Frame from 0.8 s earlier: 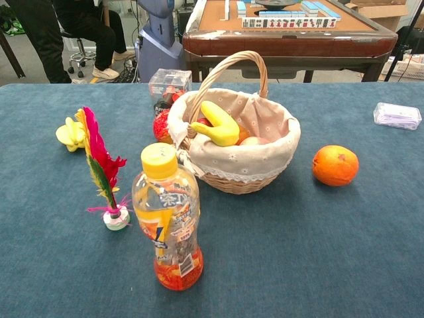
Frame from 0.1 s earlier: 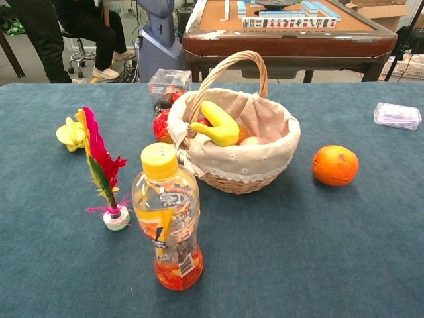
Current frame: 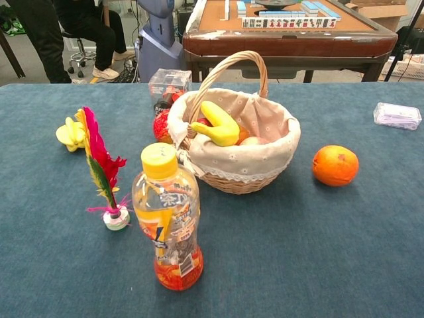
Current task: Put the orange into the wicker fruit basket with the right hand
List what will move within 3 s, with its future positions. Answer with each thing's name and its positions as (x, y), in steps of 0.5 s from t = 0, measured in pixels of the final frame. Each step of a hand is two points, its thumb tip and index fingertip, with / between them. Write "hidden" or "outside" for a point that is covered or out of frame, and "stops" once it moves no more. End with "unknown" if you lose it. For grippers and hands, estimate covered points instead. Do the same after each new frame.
orange: (335, 166) (335, 166) (335, 166) (335, 166) (337, 160) (339, 105) (301, 105)
five-fingered robot hand: outside (423, 149)/(399, 84) (388, 173)/(349, 113) (361, 187)/(325, 135) (350, 178)/(322, 139) (352, 123)/(325, 80) (316, 110)/(294, 58)

